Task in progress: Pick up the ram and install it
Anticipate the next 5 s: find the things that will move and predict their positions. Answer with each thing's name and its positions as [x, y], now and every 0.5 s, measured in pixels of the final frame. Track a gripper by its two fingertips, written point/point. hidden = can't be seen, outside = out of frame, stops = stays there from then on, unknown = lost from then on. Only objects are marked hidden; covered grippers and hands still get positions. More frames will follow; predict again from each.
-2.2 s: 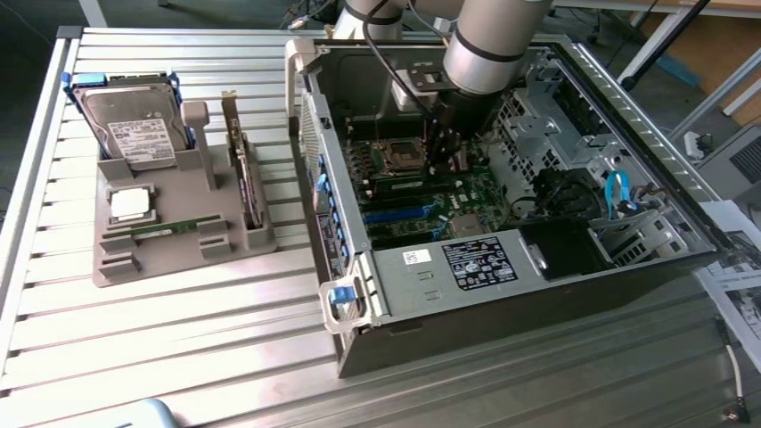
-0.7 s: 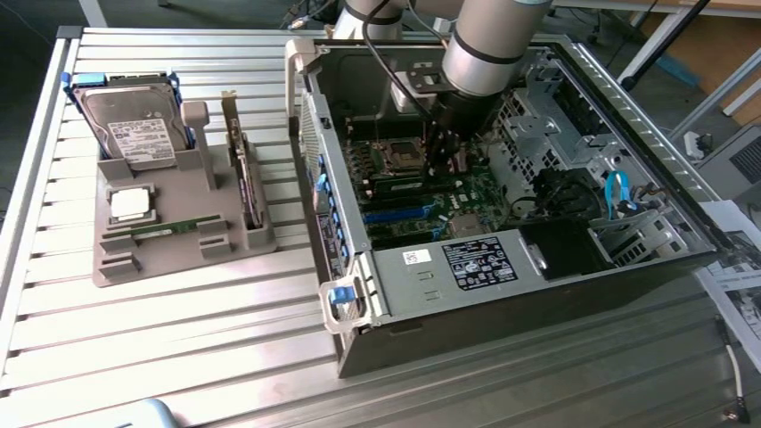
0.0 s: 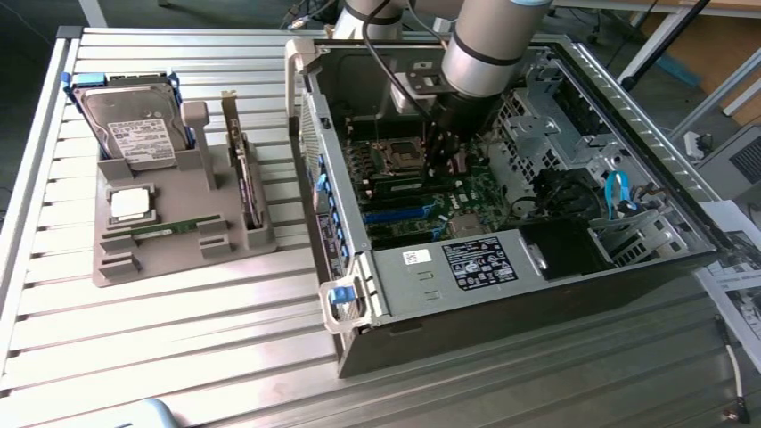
black robot gripper: [426, 183]/[424, 180] [426, 183]/[424, 180] [426, 183]/[424, 180] [426, 184]/[424, 181] [427, 186]/[424, 177] [428, 186]/[424, 175] [428, 184]/[424, 174] [430, 179]/[427, 168] [433, 171]/[429, 160] [437, 163]/[433, 152] [440, 155]/[437, 145]

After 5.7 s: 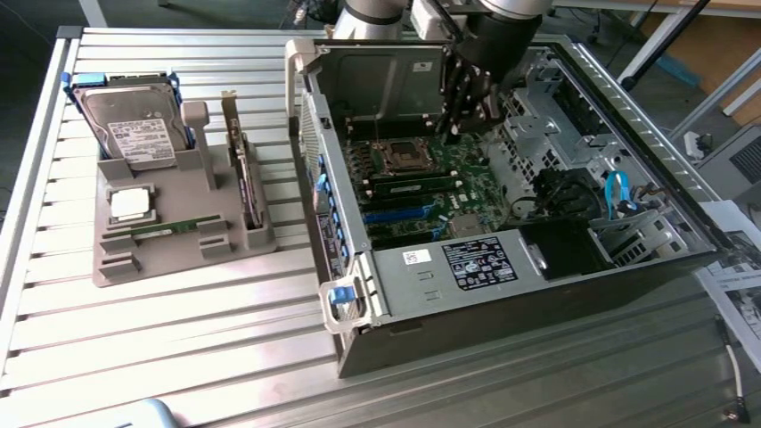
black robot gripper: [445, 145]/[441, 134] [448, 140]/[444, 129] [448, 139]/[445, 128] [447, 138]/[444, 129] [444, 135]/[443, 130] [448, 134]/[447, 131] [453, 134]/[452, 131] [458, 134]/[457, 131] [466, 134]/[465, 131] [478, 134]/[477, 131] [479, 134]/[478, 131]

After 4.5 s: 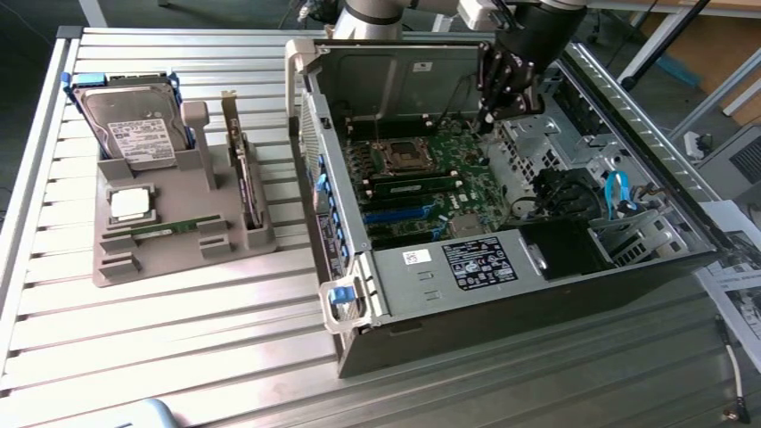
black robot gripper: [478, 134]/[477, 131] [479, 134]/[478, 131] [480, 135]/[479, 131] [479, 136]/[478, 133] [478, 139]/[477, 136] [477, 142]/[475, 139] [475, 145]/[474, 142] [473, 148]/[472, 145] [472, 152]/[471, 148] [470, 155]/[469, 152] [469, 159]/[467, 155]

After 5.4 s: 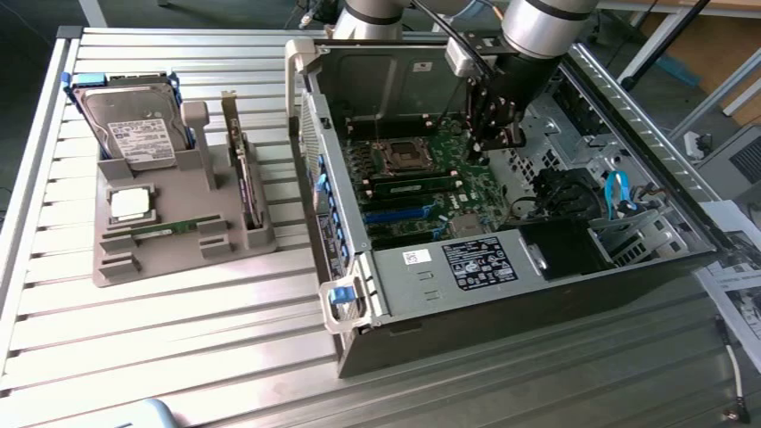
black robot gripper: [467, 162]/[466, 158] [465, 165]/[464, 161] [464, 168]/[463, 164] [462, 170]/[461, 166] [461, 172]/[459, 168] [459, 174]/[458, 170] stops

